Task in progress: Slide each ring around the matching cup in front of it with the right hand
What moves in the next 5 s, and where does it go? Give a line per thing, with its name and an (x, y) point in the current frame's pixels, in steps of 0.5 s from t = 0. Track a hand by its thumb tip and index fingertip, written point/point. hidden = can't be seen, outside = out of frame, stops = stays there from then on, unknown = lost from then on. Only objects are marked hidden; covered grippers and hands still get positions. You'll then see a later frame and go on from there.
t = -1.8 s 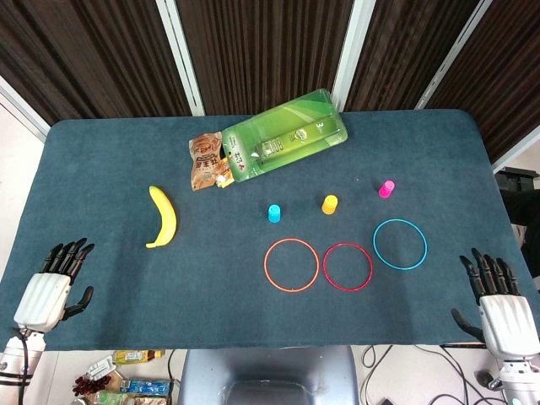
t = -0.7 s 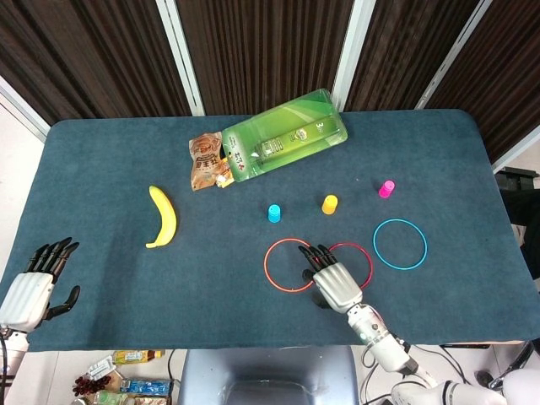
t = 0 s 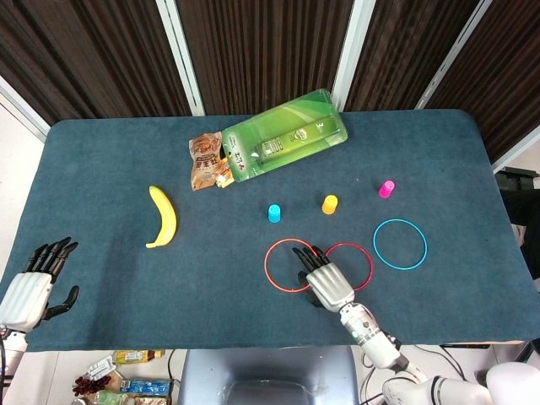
orange ring: (291, 265) (292, 266) (307, 276) (314, 272) (303, 244) (291, 220) (280, 206) (272, 200) stops
right hand: (301, 273)/(293, 249) (301, 274)/(293, 250) (301, 271)/(293, 246) (298, 257)/(291, 231) (288, 232)/(283, 208) (276, 219)/(273, 205) (279, 228)/(271, 202) (324, 260)/(310, 223) (356, 275)/(348, 245) (358, 276)/(353, 252) (357, 278)/(350, 254)

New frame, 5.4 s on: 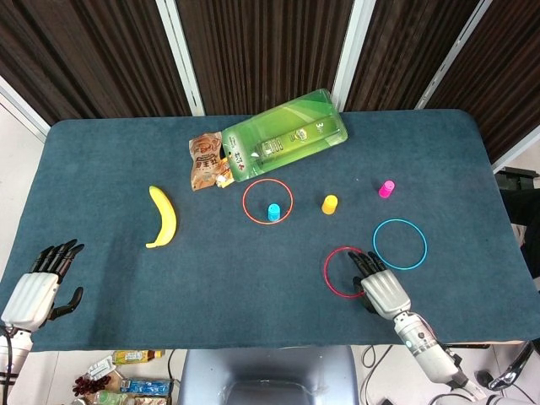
red ring: (348, 272) (351, 270) (345, 240) (328, 203) (332, 210) stops
right hand: (356, 278)/(349, 253) (356, 276)/(349, 251) (350, 246)/(346, 220) (332, 210)/(330, 186) (354, 241)/(345, 212) (415, 278)/(408, 256) (412, 255)/(412, 233) (409, 253)/(408, 230) stops

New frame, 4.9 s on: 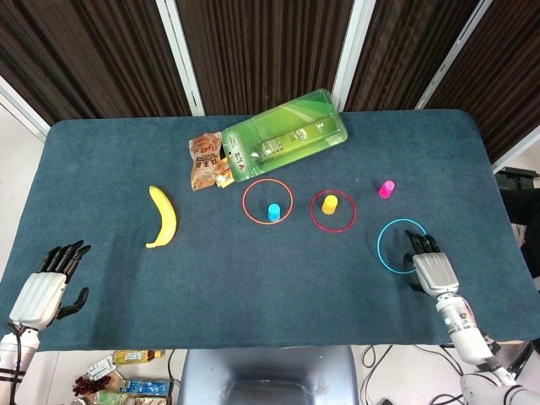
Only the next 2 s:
blue ring: (402, 246) (404, 239) (395, 208) (384, 195) (384, 196)
right hand: (407, 256)/(407, 231) (407, 249)/(407, 224) (400, 222)/(400, 196) (403, 231)/(403, 196) (424, 252)/(429, 206)

